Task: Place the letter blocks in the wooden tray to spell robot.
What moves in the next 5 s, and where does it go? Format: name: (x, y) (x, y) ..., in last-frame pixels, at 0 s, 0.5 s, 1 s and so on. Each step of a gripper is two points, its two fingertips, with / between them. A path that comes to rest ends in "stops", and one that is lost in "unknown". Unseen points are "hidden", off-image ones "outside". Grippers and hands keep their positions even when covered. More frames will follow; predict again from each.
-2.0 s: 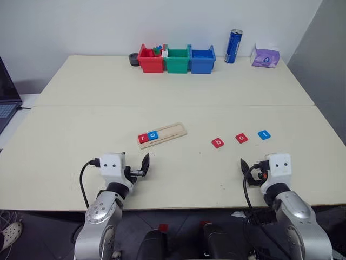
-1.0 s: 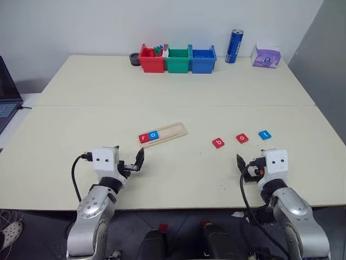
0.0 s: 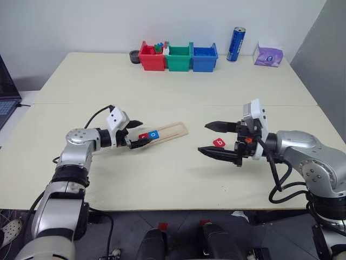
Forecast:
wooden tray: (163, 135) (163, 135) (165, 137) (173, 150) (182, 166) stops
red letter r block: (144, 138) (144, 138) (147, 141) (153, 151) (161, 164) stops
blue letter o block: (154, 135) (154, 135) (156, 138) (163, 149) (171, 164) stops
red letter b block: (218, 143) (219, 143) (220, 144) (220, 144) (220, 144) (220, 144) (220, 144) (221, 144) (221, 144) (220, 144) (223, 155)
left gripper: (153, 139)/(143, 123) (156, 144)/(148, 129) (157, 149)/(151, 133) (161, 161)/(159, 142) (167, 175)/(169, 156) (166, 174)/(167, 154) (160, 169)/(162, 147) (163, 162)/(161, 140) (183, 166)/(172, 144) (184, 169)/(171, 147) (186, 171)/(173, 148)
right gripper: (197, 148)/(204, 126) (196, 147)/(204, 125) (196, 147)/(204, 125) (196, 148)/(204, 125) (199, 159)/(207, 132) (200, 159)/(207, 131) (203, 159)/(211, 133) (211, 156)/(222, 136) (212, 148)/(227, 138) (212, 147)/(226, 140) (219, 159)/(228, 152)

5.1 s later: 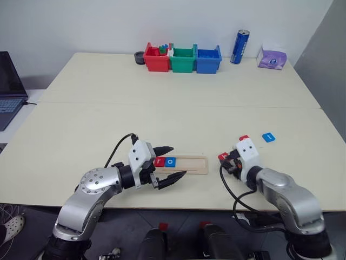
red letter b block: (224, 158) (226, 173) (225, 173) (226, 173) (220, 171) (207, 162) (188, 159) (182, 161) stops
left gripper: (187, 171)/(174, 148) (189, 174)/(177, 151) (190, 178)/(178, 154) (189, 184)/(180, 158) (184, 184)/(176, 157) (163, 178)/(154, 154) (154, 185)/(140, 162) (154, 182)/(139, 159) (155, 181)/(141, 158) (156, 179)/(142, 156) (157, 178)/(144, 155)
right gripper: (221, 162)/(229, 155) (222, 177)/(229, 165) (224, 175)/(230, 154) (221, 182)/(221, 161) (221, 178)/(221, 166) (207, 168)/(208, 157) (187, 165)/(189, 154) (182, 167)/(183, 156) (182, 167)/(183, 156) (180, 162)/(182, 150) (179, 155)/(181, 145)

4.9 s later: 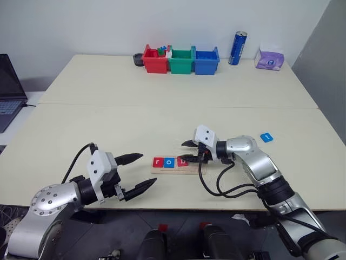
red letter o block: hidden (244, 140) (244, 140) (244, 140) hidden hidden hidden (243, 140) (226, 172) (224, 175) (224, 175)
left gripper: (157, 178)/(144, 155) (157, 178)/(143, 156) (156, 179)/(143, 157) (156, 179)/(143, 156) (165, 175)/(151, 151) (188, 165)/(174, 143) (201, 160)/(187, 139) (208, 159)/(194, 138) (197, 184)/(188, 158) (198, 188)/(190, 160) (191, 197)/(188, 167)
right gripper: (178, 157)/(181, 145) (180, 149)/(181, 148) (180, 153)/(181, 152) (180, 156)/(181, 155) (205, 147)/(207, 141) (225, 145)/(233, 137) (233, 144)/(243, 137) (238, 143)/(248, 136) (220, 177)/(230, 166) (213, 182)/(229, 162) (225, 185)/(227, 160)

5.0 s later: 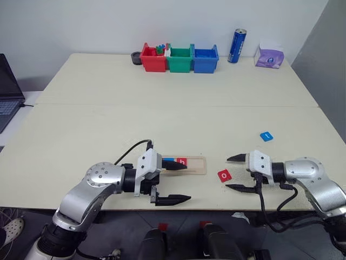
red letter o block: (224, 175) (224, 175) (219, 172) (199, 158) (196, 162) (195, 162) (195, 163) (194, 163) (193, 163) (190, 163) (187, 163)
left gripper: (191, 197)/(188, 167) (189, 200)/(186, 169) (184, 197)/(180, 167) (166, 186)/(158, 160) (167, 182)/(157, 157) (167, 181)/(157, 156) stops
right gripper: (225, 185)/(227, 160) (223, 184)/(222, 166) (217, 178)/(216, 166) (197, 163)/(197, 151) (193, 168)/(194, 155) (193, 170)/(193, 153) (192, 173)/(192, 152) (194, 171)/(195, 147) (200, 163)/(200, 156) (195, 164)/(195, 162) (199, 162)/(200, 157)

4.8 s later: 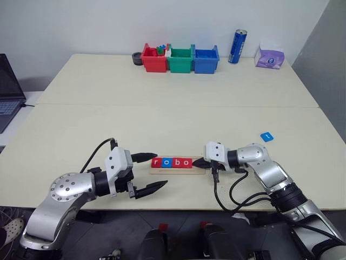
blue letter t block: (267, 137) (268, 137) (268, 137) (267, 136) (266, 136) (251, 146) (234, 159) (222, 168) (221, 168) (220, 167) (209, 160)
left gripper: (168, 181)/(158, 155) (171, 178)/(160, 152) (190, 167)/(178, 143) (221, 154)/(208, 131) (224, 153)/(211, 130) (211, 166)/(200, 141) (201, 179)/(192, 153) (194, 186)/(186, 158) (191, 187)/(185, 158) (190, 188)/(185, 159) (176, 186)/(168, 158)
right gripper: (192, 164)/(192, 162) (208, 160)/(213, 148) (234, 149)/(245, 136) (257, 137)/(274, 129) (257, 138)/(272, 130) (245, 148)/(257, 144) (227, 159)/(242, 150) (219, 173)/(231, 156) (220, 181)/(226, 159) (219, 175)/(222, 161) (209, 166)/(211, 155)

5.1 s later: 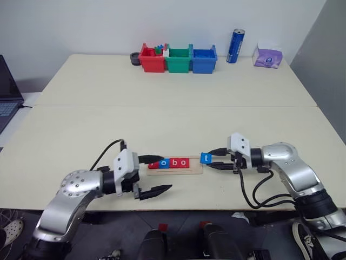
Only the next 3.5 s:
blue letter t block: (206, 158) (200, 165) (200, 162) (200, 162) (200, 163) (198, 163) (196, 162) (195, 161)
left gripper: (172, 185)/(164, 158) (169, 185)/(157, 159) stops
right gripper: (206, 165)/(208, 153) (200, 171)/(201, 159) (201, 168)/(201, 157) (200, 169)/(201, 155) (203, 171)/(203, 153) (207, 166)/(208, 161) (202, 165)/(202, 162) (200, 164)/(200, 162)

